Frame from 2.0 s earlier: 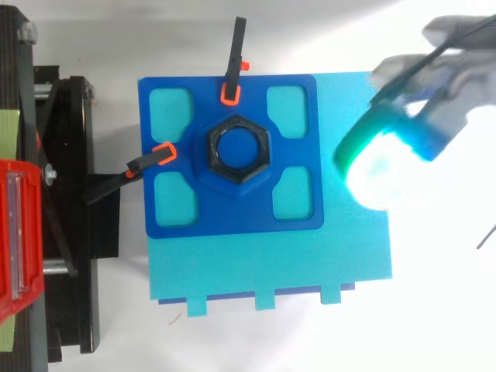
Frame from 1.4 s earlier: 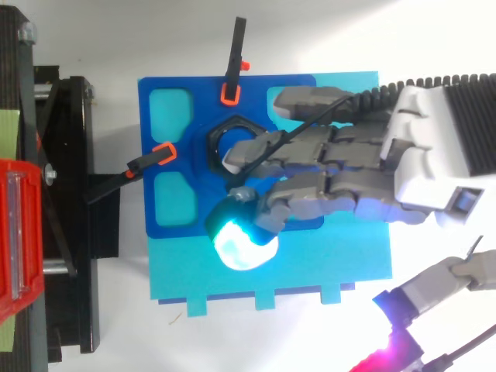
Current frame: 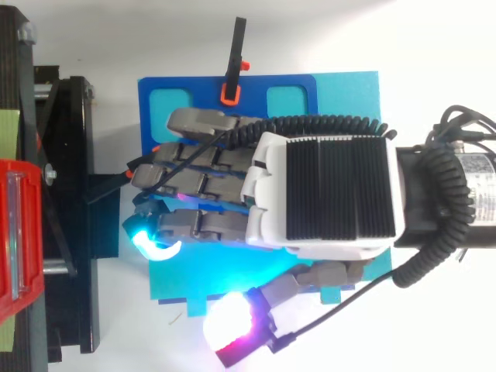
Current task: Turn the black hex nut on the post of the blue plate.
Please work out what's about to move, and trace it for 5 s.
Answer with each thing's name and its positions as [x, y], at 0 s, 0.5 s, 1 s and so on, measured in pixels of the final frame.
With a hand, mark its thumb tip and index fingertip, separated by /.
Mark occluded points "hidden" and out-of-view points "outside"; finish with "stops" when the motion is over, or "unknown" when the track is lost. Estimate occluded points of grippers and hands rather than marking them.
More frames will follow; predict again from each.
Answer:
five-fingered robot hand: [219, 339]/[153, 246] [230, 302]/[168, 219] [235, 282]/[171, 202] [245, 246]/[179, 171] [256, 211]/[187, 140] [267, 175]/[195, 109] [248, 207]/[173, 131] [224, 255]/[150, 169] [232, 301]/[160, 215] [250, 290]/[182, 211] [263, 260]/[194, 188]

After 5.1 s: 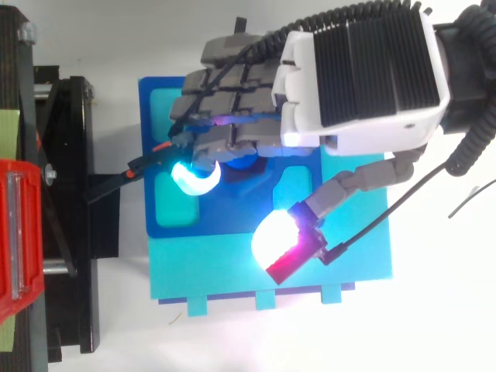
five-fingered robot hand: [265, 253]/[195, 183] [277, 221]/[197, 161] [294, 180]/[211, 115] [287, 190]/[198, 123] [267, 255]/[172, 183] [252, 320]/[158, 245] [259, 312]/[174, 241] [269, 274]/[190, 209] [280, 233]/[198, 177] [290, 193]/[203, 141] [302, 166]/[218, 105]

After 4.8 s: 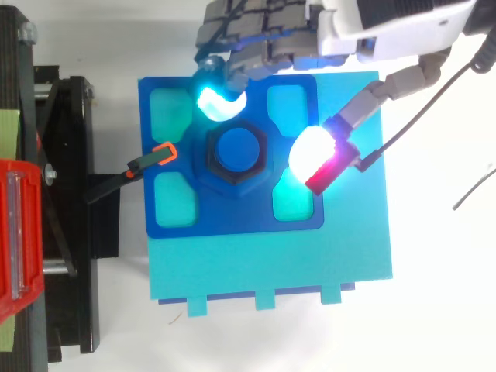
five-fingered robot hand: [301, 169]/[220, 109] [304, 160]/[214, 99] [283, 234]/[188, 166] [251, 304]/[165, 228] [239, 302]/[159, 226] [245, 278]/[168, 204] [251, 253]/[178, 183] [256, 232]/[183, 163] [260, 216]/[181, 146] [263, 200]/[178, 130] [251, 243]/[164, 169]

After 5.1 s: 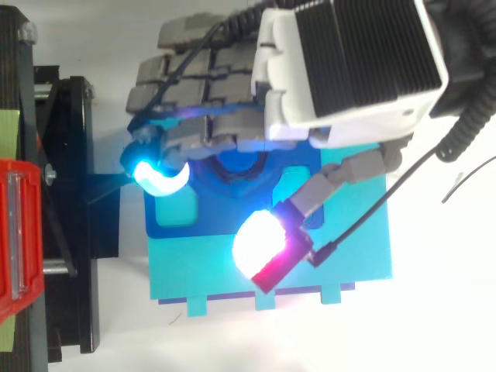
five-fingered robot hand: [246, 260]/[159, 184] [257, 295]/[176, 221] [267, 277]/[190, 206] [271, 238]/[195, 172] [280, 206]/[197, 146] [289, 180]/[207, 119] [280, 201]/[195, 139] [266, 249]/[176, 181] [260, 284]/[180, 215] [258, 265]/[185, 196] [265, 246]/[187, 183]

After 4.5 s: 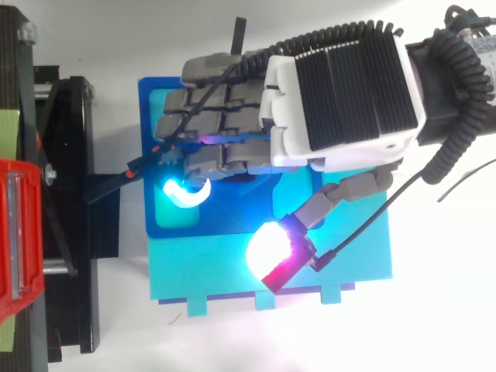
five-fingered robot hand: [258, 265]/[185, 196] [265, 246]/[187, 183] [273, 227]/[188, 169] [280, 208]/[190, 156] [280, 195]/[191, 154] [278, 188]/[193, 154] [277, 187]/[193, 154] [286, 205]/[202, 157] [298, 227]/[214, 161] [355, 252]/[265, 160] [443, 278]/[343, 154]

